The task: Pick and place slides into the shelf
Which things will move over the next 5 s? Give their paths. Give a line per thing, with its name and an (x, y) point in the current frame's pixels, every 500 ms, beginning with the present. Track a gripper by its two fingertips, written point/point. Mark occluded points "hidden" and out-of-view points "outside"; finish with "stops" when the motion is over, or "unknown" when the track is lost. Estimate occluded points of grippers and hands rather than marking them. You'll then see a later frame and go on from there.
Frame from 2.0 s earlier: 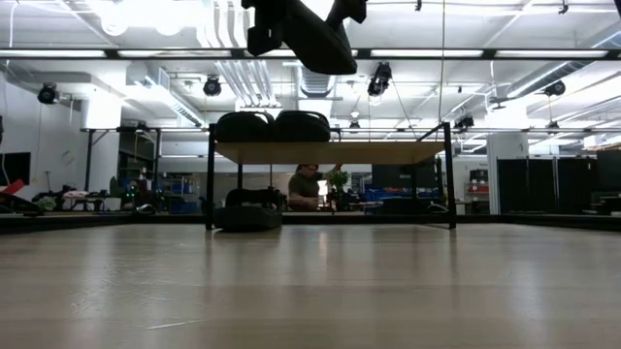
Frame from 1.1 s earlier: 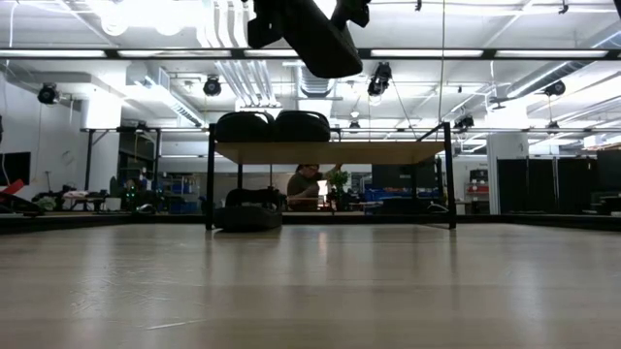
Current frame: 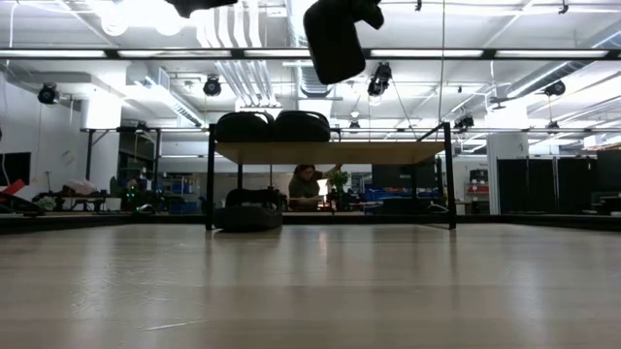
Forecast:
black slide sandal: (334, 41) (338, 37) (351, 55) (355, 72) (358, 92) (359, 107) (356, 114) (355, 121) (358, 127) stops
robot's left gripper: outside outside outside outside/(209, 3) outside/(209, 4) (207, 1)/(211, 6) (209, 3)/(212, 8) (210, 5)/(213, 10) (211, 5)/(214, 11) (215, 11)/(218, 16) (229, 83)/(229, 88)
robot's right gripper: (335, 28)/(335, 28) (342, 20)/(342, 20) (348, 50)/(348, 50) (354, 62)/(354, 62) (356, 83)/(356, 83) (357, 96)/(357, 96) (352, 106)/(352, 106) (354, 111)/(354, 108) (358, 106)/(358, 98) (353, 38)/(356, 37) (366, 5)/(366, 9)

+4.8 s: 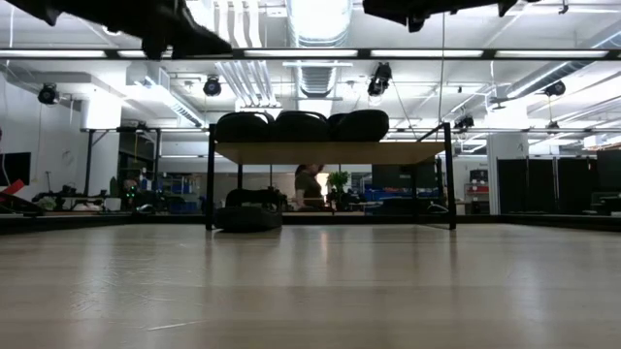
black slide sandal: (248, 211) (248, 211) (248, 211) (248, 211) (248, 211) (252, 210) (260, 181) (269, 125) (279, 64) (289, 15) (301, 10)
robot's left gripper: (224, 41)/(226, 46) (231, 144)/(228, 153) (232, 185)/(229, 198) (238, 201)/(235, 214) (240, 209)/(237, 221) (241, 213)/(240, 216) (238, 155)/(236, 157) (214, 91)/(212, 91) (180, 26)/(175, 26) outside outside
robot's right gripper: (362, 6)/(363, 10) (366, 16)/(367, 20) (366, 21)/(367, 24) (366, 21)/(367, 24) (366, 22)/(367, 24) (368, 19)/(368, 21) (383, 2)/(383, 4) outside/(387, 0) outside outside outside

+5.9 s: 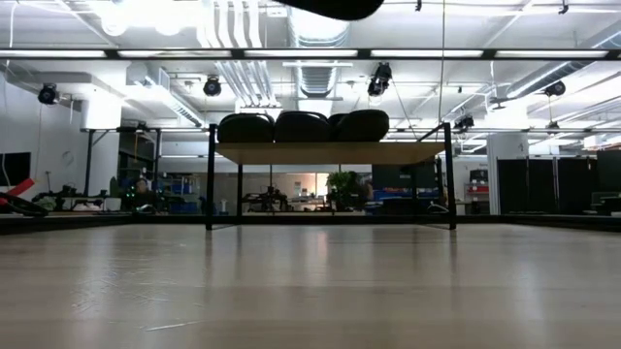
black slide sandal: (322, 3) (308, 11) (295, 20) (286, 25) (287, 25) (288, 24) (290, 24) (297, 21) (323, 12) (357, 17) (380, 46)
robot's left gripper: outside outside (254, 18)/(254, 20) (266, 25)/(266, 28) (265, 25)/(266, 27) (265, 22)/(265, 24) (265, 18)/(265, 21) (257, 11)/(259, 24) outside/(229, 9) (208, 0)/(210, 7) (207, 4)/(208, 11)
robot's right gripper: outside outside outside outside (293, 10)/outside (297, 17)/(298, 2) (302, 12)/(302, 10) (305, 8)/(305, 8) outside (358, 3)/(358, 3) (380, 34)/(380, 34)

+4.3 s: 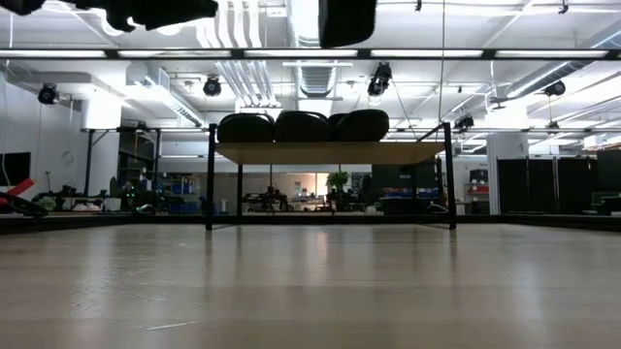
black slide sandal: (347, 12) (371, 26) (393, 77) (401, 98) (407, 112) (410, 116) (413, 120) (415, 127) stops
robot's left gripper: (212, 4)/(213, 11) (208, 5)/(209, 12) (206, 3)/(207, 10) (207, 8)/(208, 15) (207, 8)/(208, 14) (207, 9)/(208, 15) (207, 9)/(209, 16) (207, 9)/(209, 16) (207, 9)/(209, 15) outside outside
robot's right gripper: outside (368, 14)/(368, 14) (386, 69)/(386, 68) (399, 91)/(399, 91) (396, 105)/(396, 105) (398, 109)/(398, 109) (398, 110)/(398, 105) (396, 96)/(397, 92) (390, 95)/(390, 89) (378, 2)/(378, 8) outside

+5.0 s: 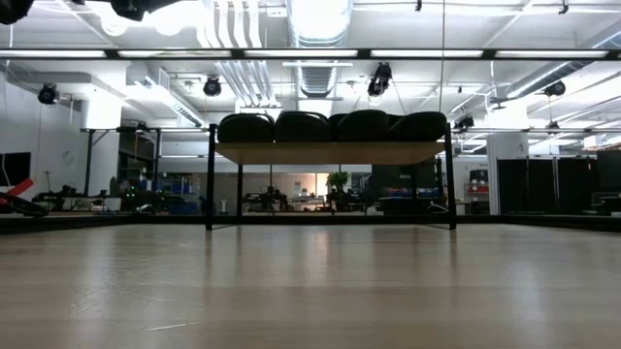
robot's left gripper: outside outside outside outside outside (200, 7)/(201, 1) (215, 25)/(215, 24) (187, 52)/(187, 52) (154, 79)/(154, 79) (154, 98)/(154, 98) (153, 101)/(153, 101)
robot's right gripper: outside outside (465, 11)/(465, 11) (493, 41)/(493, 42) (493, 58)/(493, 58) (485, 90)/(485, 90) (484, 84)/(484, 84) (484, 86)/(484, 86) (483, 86)/(483, 86) (483, 87)/(483, 87) (489, 91)/(489, 91)

